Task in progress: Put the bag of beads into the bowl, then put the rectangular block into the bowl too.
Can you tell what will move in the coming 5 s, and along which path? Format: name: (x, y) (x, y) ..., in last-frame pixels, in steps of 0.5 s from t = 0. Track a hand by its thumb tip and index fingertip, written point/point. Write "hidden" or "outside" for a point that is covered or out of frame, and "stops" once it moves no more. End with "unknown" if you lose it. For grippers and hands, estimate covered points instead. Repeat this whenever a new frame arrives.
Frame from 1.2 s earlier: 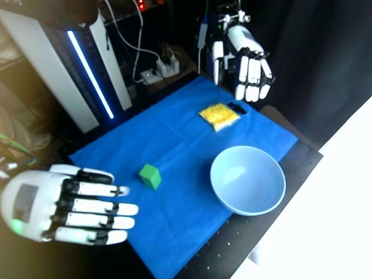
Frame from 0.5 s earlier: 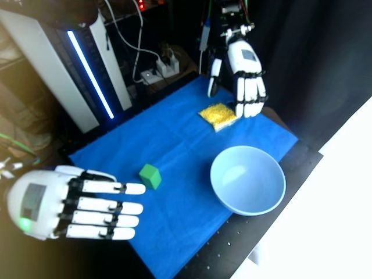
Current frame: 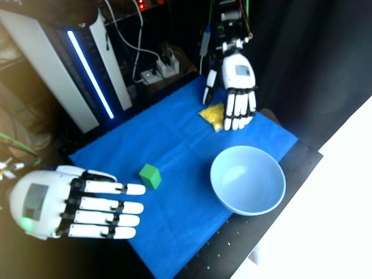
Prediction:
bag of yellow beads: (219, 116) (222, 111) (224, 106) (236, 128) (244, 157) (241, 187) stops
left robot hand: (116, 181)/(145, 189) (117, 180)/(145, 191) (117, 179)/(146, 192) (119, 180)/(148, 192) (122, 181)/(151, 191) (124, 180)/(152, 189) (130, 167)/(161, 176) (138, 162)/(170, 170) (145, 168)/(173, 175) (148, 168)/(172, 172) (174, 157)/(198, 156)
right robot hand: (205, 105)/(227, 129) (210, 104)/(227, 122) (214, 103)/(227, 115) (226, 126)/(247, 141) (233, 144)/(267, 168) (227, 146)/(277, 186) (217, 119)/(259, 145) (207, 99)/(246, 113) (201, 94)/(242, 103) (201, 95)/(242, 104) (201, 96)/(240, 105)

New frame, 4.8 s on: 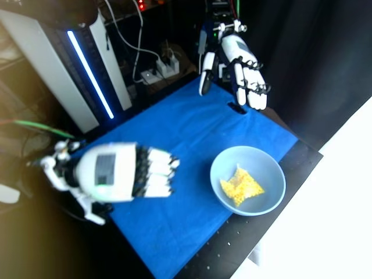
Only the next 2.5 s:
bag of yellow beads: (241, 187) (241, 187) (241, 187) hidden (248, 183) (248, 183)
left robot hand: (155, 162)/(178, 163) (203, 150)/(228, 145) (242, 159)/(269, 159) (216, 131)/(291, 135) (160, 127)/(205, 128) (102, 132)/(90, 138)
right robot hand: (201, 95)/(241, 105) (200, 96)/(238, 106) (199, 99)/(239, 110) (200, 97)/(240, 108) (199, 80)/(248, 88) (191, 38)/(266, 56)

